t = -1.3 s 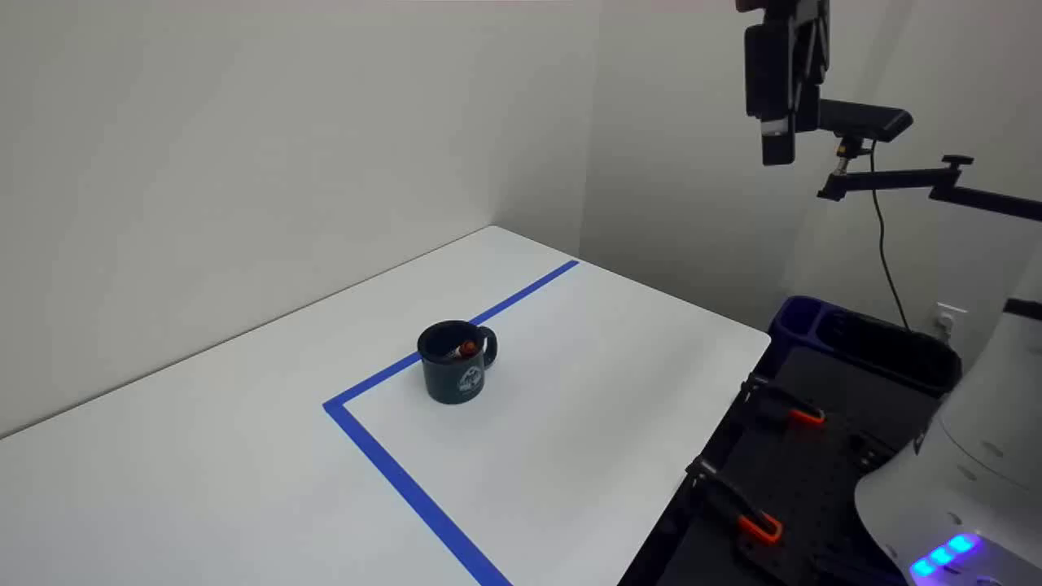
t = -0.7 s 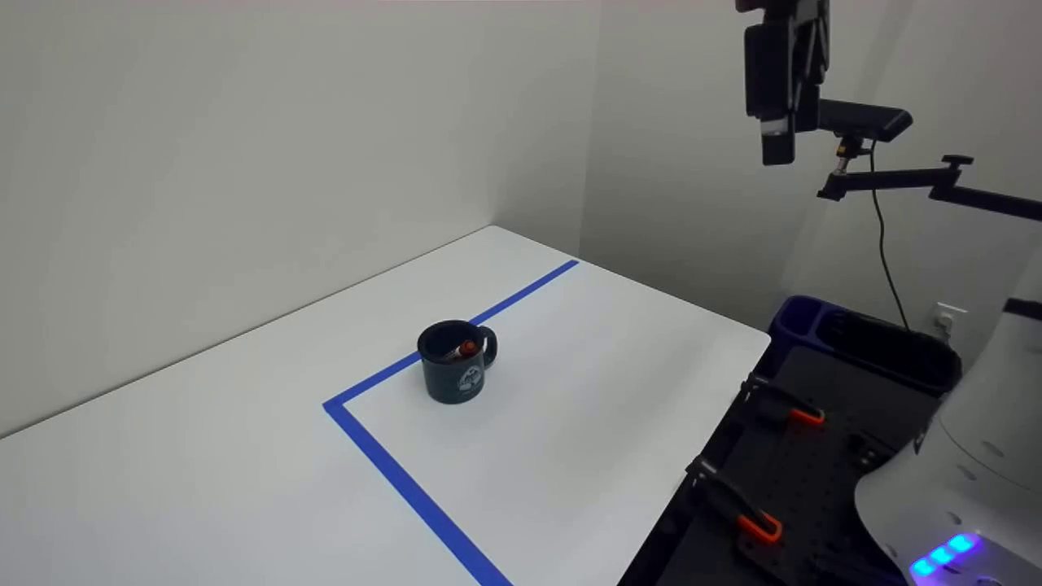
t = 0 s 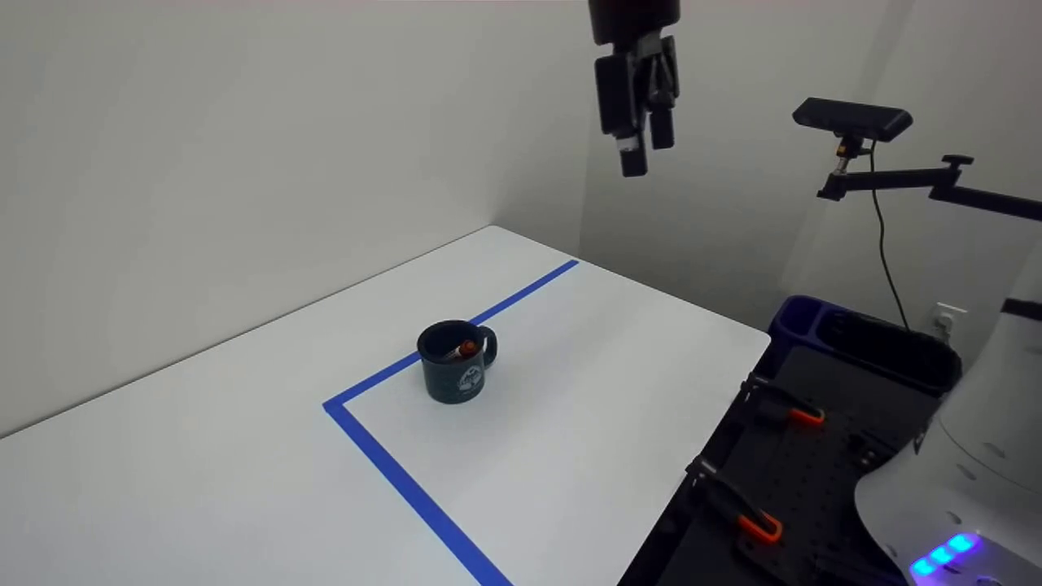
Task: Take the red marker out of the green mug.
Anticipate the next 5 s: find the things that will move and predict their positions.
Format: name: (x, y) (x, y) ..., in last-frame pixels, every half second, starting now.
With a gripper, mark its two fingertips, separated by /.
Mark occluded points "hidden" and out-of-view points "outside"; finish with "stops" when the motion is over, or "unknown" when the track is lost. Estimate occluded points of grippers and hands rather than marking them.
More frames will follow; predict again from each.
red marker: (454, 356) (454, 356) (454, 356) (454, 356) (454, 356) (454, 356) (454, 356) (454, 356) (454, 355) (454, 338) (472, 299)
gripper: (667, 147)/(643, 172) (543, 223)/(502, 249) (496, 287)/(442, 315) (488, 305)/(436, 331) (475, 317)/(426, 343) (477, 327)/(429, 352) (467, 340)/(439, 355) (469, 344)/(448, 356) (468, 349)/(458, 355) (464, 332)/(454, 337) (475, 284)/(464, 289)

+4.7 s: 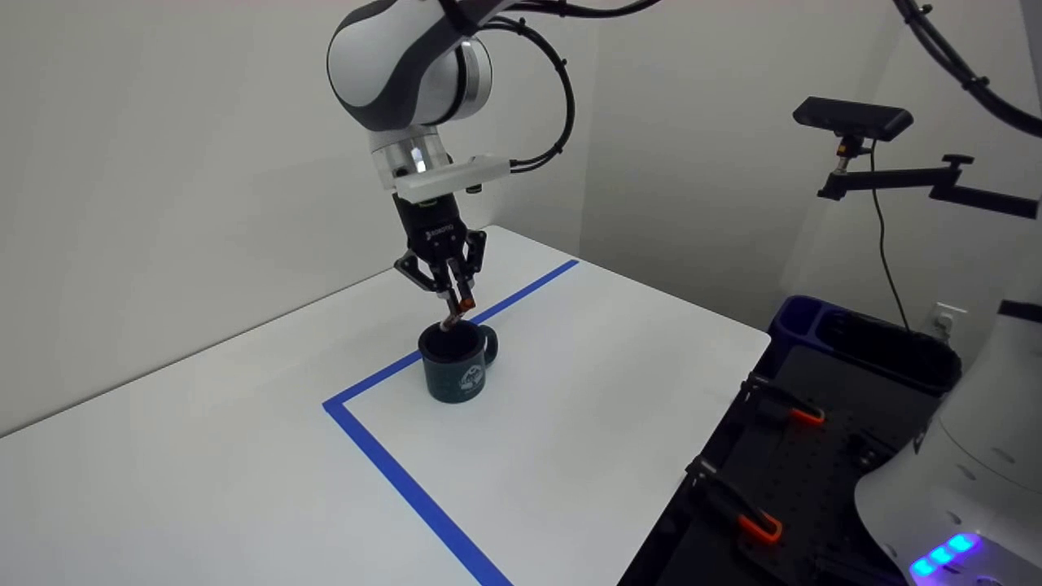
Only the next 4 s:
red marker: (456, 316) (486, 288) (523, 311) (539, 329) (540, 348) stops
gripper: (467, 309)/(457, 314) (497, 280)/(486, 284) (535, 307)/(526, 310) (550, 327)/(541, 330) (553, 350)/(545, 353) (553, 366)/(545, 369) (548, 361)/(535, 365) (551, 329)/(514, 338) (550, 275)/(507, 284)

